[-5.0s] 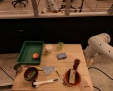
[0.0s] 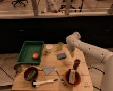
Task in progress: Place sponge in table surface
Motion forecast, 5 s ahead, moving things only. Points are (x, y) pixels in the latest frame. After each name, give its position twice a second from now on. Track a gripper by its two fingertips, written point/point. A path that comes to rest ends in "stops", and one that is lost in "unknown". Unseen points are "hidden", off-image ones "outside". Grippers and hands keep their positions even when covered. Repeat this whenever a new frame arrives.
robot's right gripper: (72, 58)/(66, 49) (72, 58)/(66, 49) (72, 58)/(65, 50) (71, 57)/(64, 50) (71, 58)/(63, 51) (70, 58)/(63, 51) (70, 58)/(63, 52) (70, 59)/(63, 52) (70, 59)/(63, 52) (68, 59)/(60, 53) (67, 59)/(59, 53)

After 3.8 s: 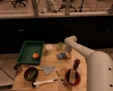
blue sponge: (62, 56) (62, 56) (62, 56) (62, 56) (62, 57) (62, 57) (63, 58) (63, 58) (63, 58) (64, 59) (64, 59)
robot's right gripper: (70, 59)/(63, 52) (70, 59)/(62, 53) (67, 59)/(60, 52) (65, 59)/(59, 54) (63, 57)/(62, 56) (63, 56)/(63, 55) (65, 55)/(64, 55) (66, 55)/(65, 55) (66, 56)/(66, 55) (67, 57)/(66, 57) (67, 58)/(66, 57)

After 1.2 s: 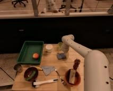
blue sponge: (61, 56) (62, 57) (62, 57) (62, 57) (63, 58) (63, 58) (63, 59) (64, 59) (64, 59) (64, 60) (65, 60)
robot's right gripper: (67, 59)/(59, 53) (64, 58)/(60, 55) (62, 57)/(62, 56) (64, 55)/(63, 55) (65, 55)/(64, 55) (66, 56)/(65, 55) (67, 57)/(66, 56) (67, 57)/(66, 57) (67, 58)/(66, 58) (66, 59)/(66, 59) (66, 59)/(65, 59)

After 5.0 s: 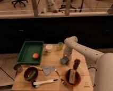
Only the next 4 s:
robot's right gripper: (66, 59)/(65, 59) (65, 60)/(65, 59) (65, 60)/(65, 60) (65, 60)/(64, 60) (65, 61)/(64, 60) (65, 61)/(63, 60) (65, 61)/(63, 60) (65, 61)/(63, 59) (66, 61)/(62, 59)

